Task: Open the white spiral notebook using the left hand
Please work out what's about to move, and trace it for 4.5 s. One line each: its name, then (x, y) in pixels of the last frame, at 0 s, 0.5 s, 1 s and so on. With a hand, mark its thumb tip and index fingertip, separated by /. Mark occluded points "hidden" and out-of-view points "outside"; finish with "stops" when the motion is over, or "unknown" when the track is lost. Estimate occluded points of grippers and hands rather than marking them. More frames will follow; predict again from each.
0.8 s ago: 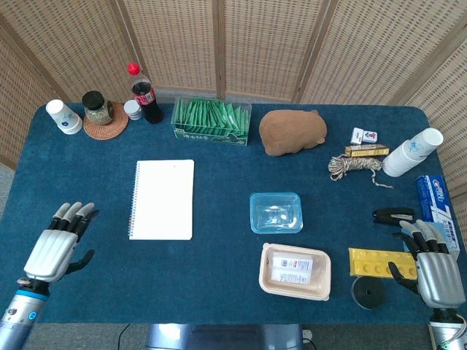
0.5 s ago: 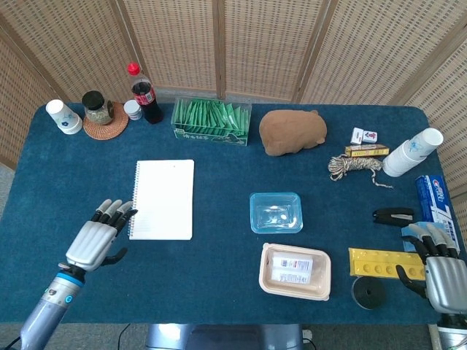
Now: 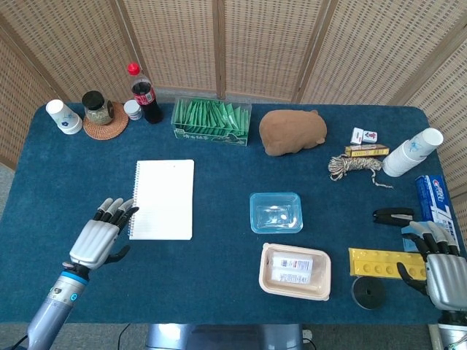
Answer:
white spiral notebook: (162, 200) (162, 200) (162, 200) (163, 199) (162, 197) (158, 190) (149, 185) (132, 187) stops
left robot hand: (129, 246)/(139, 208) (149, 249)/(161, 211) (170, 242)/(183, 208) (178, 239)/(192, 208) (178, 237)/(189, 202) (165, 227)/(172, 191) (131, 220)/(126, 185) (67, 230)/(47, 196) (50, 245)/(37, 209) (53, 263)/(49, 225)
right robot hand: (399, 263)/(402, 236) (406, 266)/(409, 238) (416, 268)/(421, 240) (422, 269)/(427, 241) (424, 270)/(429, 242) (426, 269)/(432, 241) (428, 268)/(436, 240) (427, 268)/(435, 238) (417, 265)/(423, 234) (409, 262)/(414, 230)

